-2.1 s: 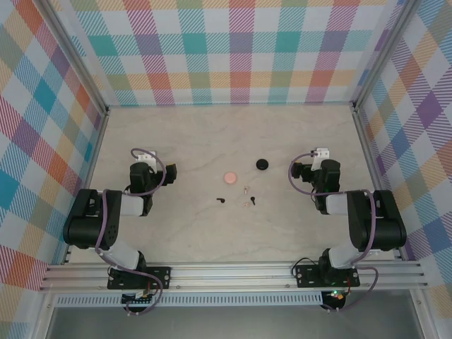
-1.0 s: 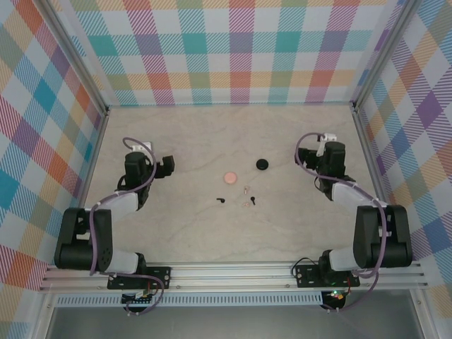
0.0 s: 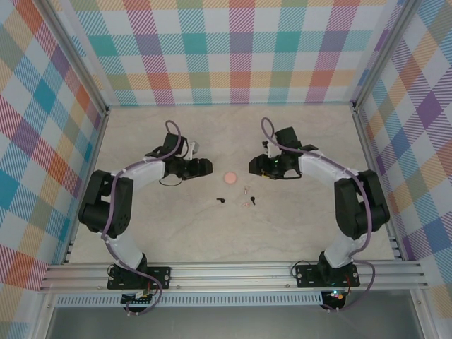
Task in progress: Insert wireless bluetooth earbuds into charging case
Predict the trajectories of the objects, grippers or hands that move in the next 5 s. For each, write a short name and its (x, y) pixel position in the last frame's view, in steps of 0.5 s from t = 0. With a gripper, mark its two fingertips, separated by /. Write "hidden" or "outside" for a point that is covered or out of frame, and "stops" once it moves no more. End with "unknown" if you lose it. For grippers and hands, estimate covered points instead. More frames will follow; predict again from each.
pink round charging case: (230, 178) (230, 178) (230, 178) (229, 178) (228, 178) (227, 179) (226, 180) (226, 180) (227, 171) (230, 155) (232, 146)
robot's left gripper: (199, 172)/(212, 171) (210, 173)/(220, 171) (218, 177)/(226, 176) (221, 178)/(228, 176) (223, 177)/(230, 175) (226, 176)/(231, 174) (226, 177)/(231, 175) (225, 178)/(230, 176) (226, 178)/(229, 177) (232, 150)/(234, 150) (234, 143)/(235, 143)
robot's right gripper: (251, 170)/(261, 172) (238, 174)/(243, 176) (236, 175)/(240, 177) (233, 176)/(237, 178) (233, 176)/(237, 177) (233, 176)/(236, 177) (233, 177)/(237, 179) (233, 176)/(238, 178) (236, 177)/(241, 179) (248, 151)/(255, 153) (241, 148)/(246, 145)

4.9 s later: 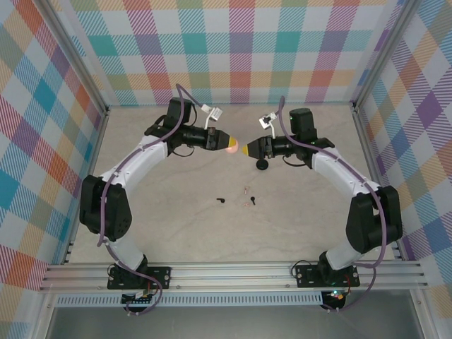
pink round charging case: (232, 146) (232, 148) (232, 147) (235, 142) (237, 137) (237, 136) (238, 137) (239, 140) stops
robot's right gripper: (243, 149)/(248, 146) (233, 149)/(236, 145) (232, 149)/(233, 148) (237, 144)/(239, 144) (239, 139)/(240, 138) (239, 140)/(239, 139) (238, 140)/(239, 139) (241, 144)/(243, 142) (245, 141)/(248, 139) (243, 141)/(245, 139) (240, 142)/(242, 140)

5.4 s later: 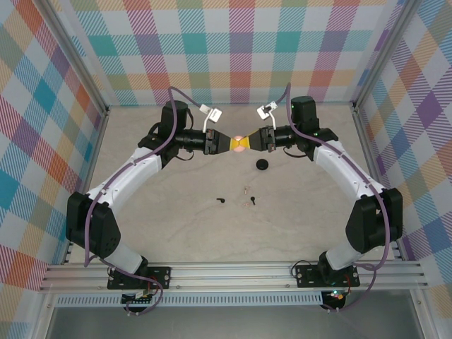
pink round charging case: (238, 143) (238, 143) (238, 143) (237, 143) (236, 144) (234, 146) (234, 146) (235, 148) (236, 149) (234, 150) (231, 151)
robot's left gripper: (237, 143)/(238, 144) (237, 142)/(239, 144) (237, 142)/(240, 144) (238, 144)/(240, 147) (238, 146)/(239, 147) (236, 145)/(238, 147) (236, 147)/(237, 150) (236, 150)/(237, 154) (238, 152)/(239, 156) (234, 151)/(235, 155) (231, 153)/(232, 157)
robot's right gripper: (241, 141)/(242, 140) (240, 141)/(241, 139) (240, 140)/(241, 139) (240, 140)/(241, 138) (240, 141)/(241, 140) (238, 143)/(243, 140) (237, 147)/(242, 143) (239, 143)/(246, 139) (242, 142)/(251, 136) (262, 151)/(275, 150) (253, 175)/(262, 176)

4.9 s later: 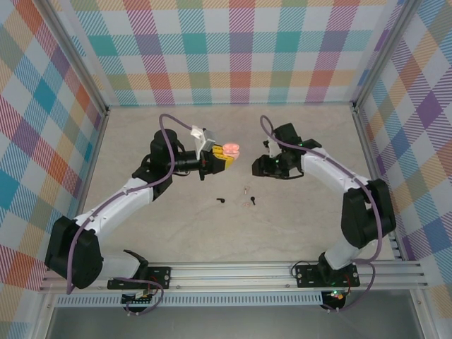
pink earbud: (246, 190) (246, 190) (246, 190) (246, 190) (246, 190) (245, 187) (242, 182) (240, 179) (240, 179) (241, 179) (244, 177)
robot's right gripper: (256, 172)/(266, 173) (248, 183)/(255, 183) (244, 185)/(252, 186) (243, 186)/(252, 187) (245, 186)/(251, 186) (245, 185)/(250, 185) (240, 175)/(246, 174) (239, 175)/(247, 174) (240, 175)/(247, 174) (241, 175)/(246, 175) (246, 175)/(251, 175)

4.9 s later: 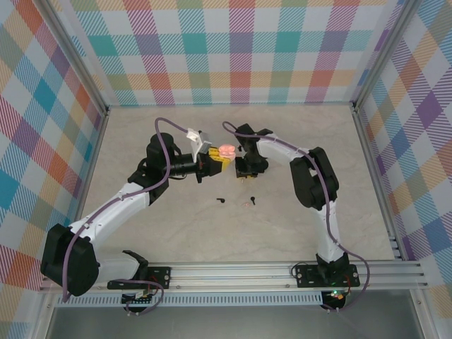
pink earbud: (243, 180) (249, 166) (249, 157) (244, 154) (238, 157) stops
robot's left gripper: (226, 155)/(228, 158) (223, 157)/(225, 160) (225, 160)/(227, 162) (227, 161)/(228, 164) (229, 160)/(231, 163) (231, 161)/(233, 164) (232, 162)/(234, 165) (233, 159)/(234, 162) stops
robot's right gripper: (243, 175)/(249, 175) (253, 163)/(258, 164) (250, 148)/(255, 149) (244, 146)/(249, 146) (237, 150)/(241, 150) (235, 150)/(240, 149) (235, 149)/(240, 148) (235, 148)/(240, 147) (236, 148)/(241, 147) (239, 146)/(244, 146) (239, 142)/(244, 141)

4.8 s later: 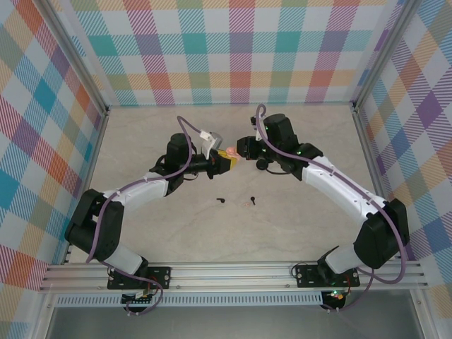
pink round charging case: (232, 154) (233, 154) (233, 153) (234, 152) (234, 152) (234, 151) (232, 151) (228, 152) (222, 152) stops
pink earbud: (237, 156) (237, 155) (237, 155) (237, 154) (237, 153) hidden hidden hidden (227, 152) stops
robot's left gripper: (234, 157)/(236, 159) (235, 157)/(237, 160) (235, 156)/(237, 158) (236, 155)/(237, 157) (236, 155)/(238, 157) (236, 154)/(238, 156) (235, 154)/(237, 156) (231, 155)/(233, 157) (223, 155)/(225, 158) stops
robot's right gripper: (239, 143)/(245, 143) (240, 140)/(245, 140) (239, 141)/(245, 140) (239, 141)/(244, 140) (238, 142)/(243, 141) (237, 144)/(243, 144) (237, 146)/(248, 146) (262, 141)/(274, 142) (259, 176)/(269, 177) (245, 199)/(255, 200) (243, 206)/(253, 207)

